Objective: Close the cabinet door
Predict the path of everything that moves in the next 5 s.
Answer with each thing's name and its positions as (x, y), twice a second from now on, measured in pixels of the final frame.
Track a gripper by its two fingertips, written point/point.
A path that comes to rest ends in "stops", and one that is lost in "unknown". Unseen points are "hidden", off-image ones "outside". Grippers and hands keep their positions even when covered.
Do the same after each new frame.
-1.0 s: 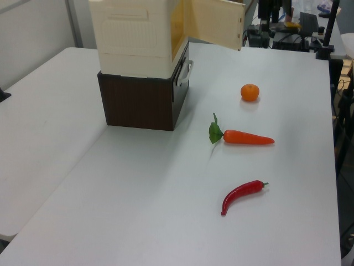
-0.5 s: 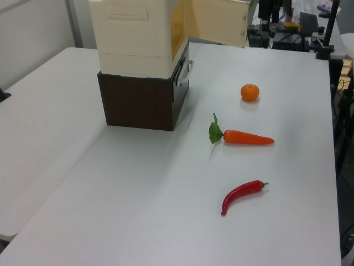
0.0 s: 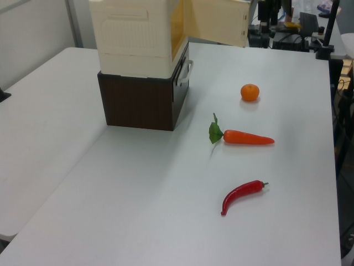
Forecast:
cream cabinet door: (218, 19) (218, 19) (217, 20) (213, 21) (205, 23) (192, 25) (182, 25) (178, 25) stops
gripper: (273, 25)/(264, 33) (268, 34)/(267, 36) (265, 27)/(265, 27) (242, 27)/(242, 27) (220, 38)/(220, 38) (197, 38)/(197, 38) (182, 42)/(182, 42) (175, 38)/(175, 38) (180, 43)/(180, 43) (225, 48)/(224, 50) (247, 39)/(239, 46)

